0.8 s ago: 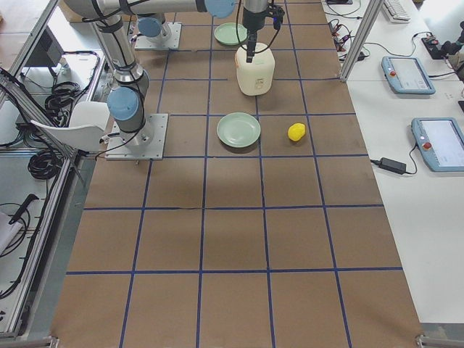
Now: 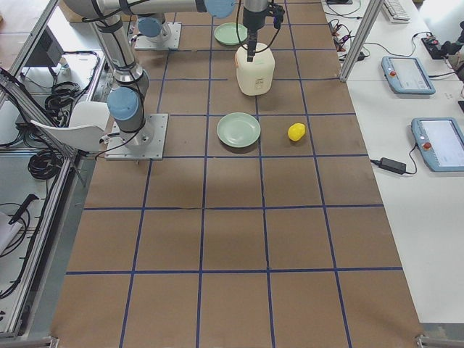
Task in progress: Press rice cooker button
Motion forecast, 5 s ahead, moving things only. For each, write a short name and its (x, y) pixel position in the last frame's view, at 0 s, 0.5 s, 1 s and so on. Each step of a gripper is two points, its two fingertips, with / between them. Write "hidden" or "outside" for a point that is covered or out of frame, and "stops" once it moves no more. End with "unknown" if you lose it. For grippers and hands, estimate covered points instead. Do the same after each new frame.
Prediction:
cream rice cooker lid: (255, 55) (255, 55) (255, 55) (255, 55) (255, 55) (255, 55) (255, 55) (255, 55) (255, 55) (255, 55) (254, 44)
black robot gripper: (249, 61)/(252, 61) (251, 53)/(254, 53) (255, 53)/(258, 53) (260, 54)/(263, 54) (262, 57)/(265, 57) (263, 61)/(266, 61) (263, 61)/(266, 61) (262, 61)/(265, 61) (261, 62)/(264, 62) (259, 63)/(262, 63) (261, 51)/(264, 51)

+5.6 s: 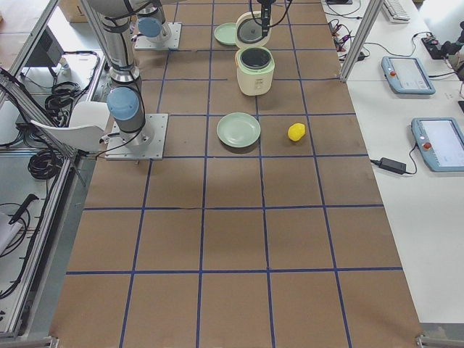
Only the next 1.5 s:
black robot gripper: (263, 36)/(266, 36) (259, 45)/(262, 45) (258, 51)/(260, 51) (257, 54)/(260, 54)

